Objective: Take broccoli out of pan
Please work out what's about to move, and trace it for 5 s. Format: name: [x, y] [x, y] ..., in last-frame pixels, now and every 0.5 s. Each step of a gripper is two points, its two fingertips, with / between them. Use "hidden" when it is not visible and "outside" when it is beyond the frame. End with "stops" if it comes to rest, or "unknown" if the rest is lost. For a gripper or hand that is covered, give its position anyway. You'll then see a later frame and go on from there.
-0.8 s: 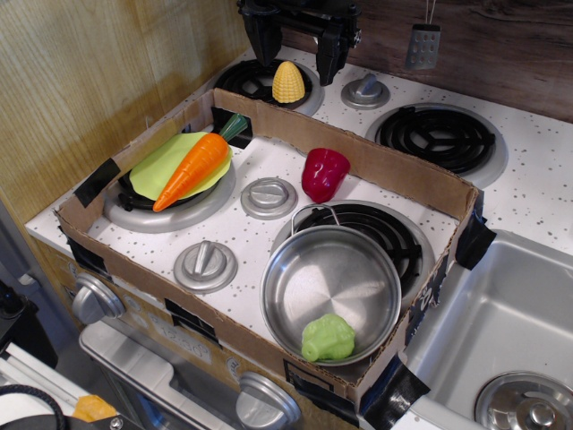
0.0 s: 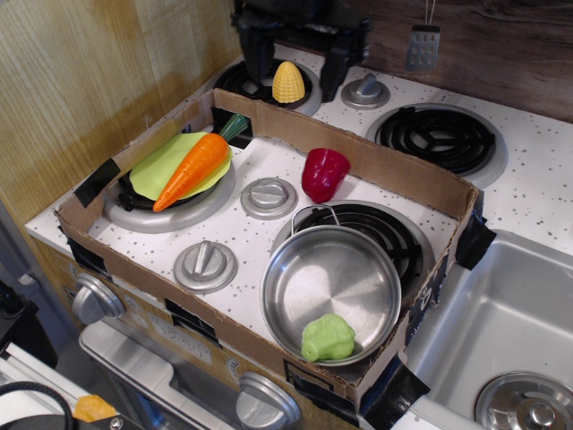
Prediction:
green toy broccoli: [328, 338] [328, 338] [328, 338] [328, 338] [328, 338] [328, 338] [327, 338] [323, 339] [332, 308] [346, 208] [369, 185]
black robot gripper: [258, 82]/[328, 100] [271, 141]/[346, 156] [284, 200]/[364, 211] [296, 259]/[382, 267] [297, 299]/[384, 305] [296, 320]/[381, 325] [291, 331]/[372, 336] [289, 341]/[356, 345] [299, 306]/[364, 315] [316, 206]/[382, 219] [345, 185]/[402, 197]

